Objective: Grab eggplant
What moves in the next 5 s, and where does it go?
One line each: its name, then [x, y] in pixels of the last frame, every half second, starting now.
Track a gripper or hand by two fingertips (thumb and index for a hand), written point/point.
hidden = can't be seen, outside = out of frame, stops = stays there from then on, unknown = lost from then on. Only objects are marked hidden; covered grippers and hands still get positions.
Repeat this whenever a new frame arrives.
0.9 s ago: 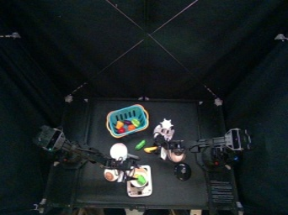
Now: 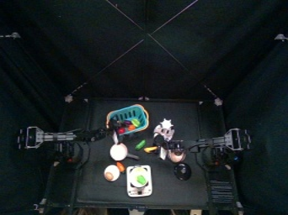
robot's left gripper: [127, 120]/[131, 128] [132, 117]/[136, 125] [129, 117]/[131, 126] [128, 113]/[130, 122] [129, 117]/[131, 125] [130, 118]/[131, 121] [129, 117]/[130, 124] [129, 120]/[131, 128] [130, 121]/[131, 128] [130, 121]/[131, 125] [126, 119]/[128, 127]

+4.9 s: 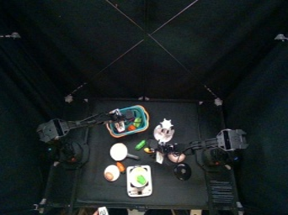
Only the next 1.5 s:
human hand: [95, 213]/[98, 211] [97, 213]/[99, 209] [99, 213]/[101, 209] [100, 213]/[103, 209]

